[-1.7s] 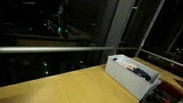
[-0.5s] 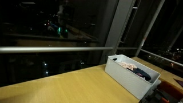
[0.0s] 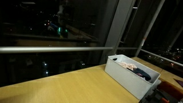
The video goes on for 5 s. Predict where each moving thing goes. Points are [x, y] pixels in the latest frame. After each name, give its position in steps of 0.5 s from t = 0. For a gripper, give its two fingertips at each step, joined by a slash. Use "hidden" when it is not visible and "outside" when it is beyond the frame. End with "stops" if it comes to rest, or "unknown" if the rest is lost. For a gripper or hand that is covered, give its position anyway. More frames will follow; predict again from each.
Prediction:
gripper: outside outside outside outside outside [158, 46]/[156, 48] [141, 54]/[137, 56] [135, 59]/[131, 61] [130, 60]/[126, 63] [129, 73]/[125, 75] [129, 75]/[126, 76]

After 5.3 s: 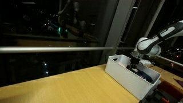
light pink shirt: [128, 68] [129, 62] [132, 55] [127, 46] [117, 44] [114, 57] [112, 70] [109, 80] [107, 84] [106, 88] [106, 88]
dark navy garment: [141, 75] [139, 72] [137, 72] stops
gripper: [129, 75]/[128, 75] [131, 65]/[131, 65] [136, 46]/[136, 46] [138, 22]/[138, 22] outside [124, 8]/[124, 8] [123, 38]/[123, 39] [124, 47]/[123, 49] [135, 43]/[134, 45] [137, 50]/[135, 53] [133, 62]/[131, 65]

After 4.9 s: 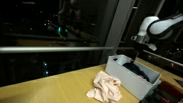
dark navy garment: [136, 72] [137, 73] [138, 75] [136, 71] [143, 51] [151, 30] [159, 9] [142, 15] [126, 21] [106, 69] [99, 85]
purple checkered garment: hidden hidden hidden [140, 77] [138, 66] [137, 54] [136, 42] [124, 49] [113, 56] [96, 83] [90, 92]
coral pink cloth: [141, 77] [133, 73] [132, 74] hidden hidden hidden [127, 27] [115, 34] [104, 40] [107, 72] [108, 82]
gripper: [133, 61]/[132, 64] [133, 73]/[131, 76] [132, 79]/[131, 81] [131, 75]/[131, 75] [135, 60]/[135, 60] [141, 41]/[141, 41] [144, 15]/[144, 15] [129, 8]/[129, 8] [119, 27]/[119, 27] [119, 30]/[119, 31] [123, 31]/[122, 33]

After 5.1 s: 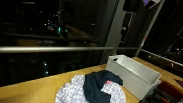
beige towel: [130, 74] [130, 74] [130, 74] [130, 74] [130, 74] [130, 74] [130, 75] [130, 75] [132, 70] [133, 64] [129, 54]
red plush radish with green leaves: hidden hidden hidden hidden hidden hidden hidden hidden hidden [143, 52] [147, 34]
gripper: [124, 32]/[123, 35] [130, 44]/[131, 48] [134, 58]/[135, 62] [137, 64]/[138, 68] [134, 68]/[135, 72] [131, 77]/[132, 81] [130, 81]/[131, 84] [132, 81]/[132, 82] [135, 73]/[135, 73] [140, 52]/[140, 52] [141, 27]/[141, 27]

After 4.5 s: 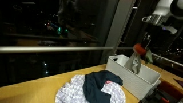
beige towel: [134, 64] [128, 53] [123, 43] [118, 38] [111, 47] [103, 61] [100, 68] [98, 72] [99, 74] stops
red plush radish with green leaves: [143, 52] [147, 33] [151, 14] [149, 1] [136, 12] [121, 35] [117, 53] [111, 81] [106, 96] [106, 98] [106, 98]
gripper: [140, 50]/[140, 50] [141, 25]/[141, 25] outside outside outside [115, 32]/[115, 32] [113, 51]/[113, 51] [116, 58]/[116, 59] [122, 50]/[122, 53] [129, 48]/[131, 51] [129, 48]/[131, 51]

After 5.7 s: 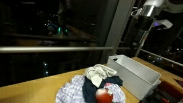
red plush radish with green leaves: [106, 98] [106, 98] [106, 98] [106, 98] [106, 98] [106, 99] [105, 100] [111, 93] [127, 69] [139, 50] [143, 43]
gripper: [130, 46]/[131, 49] [126, 48]/[128, 52] [110, 60]/[109, 67] [107, 87]/[103, 102] [108, 91]/outside [107, 91]/outside [106, 96]/outside [108, 92]/[106, 95] [128, 64]/[127, 65] [143, 38]/[142, 39] [145, 34]/[143, 36]

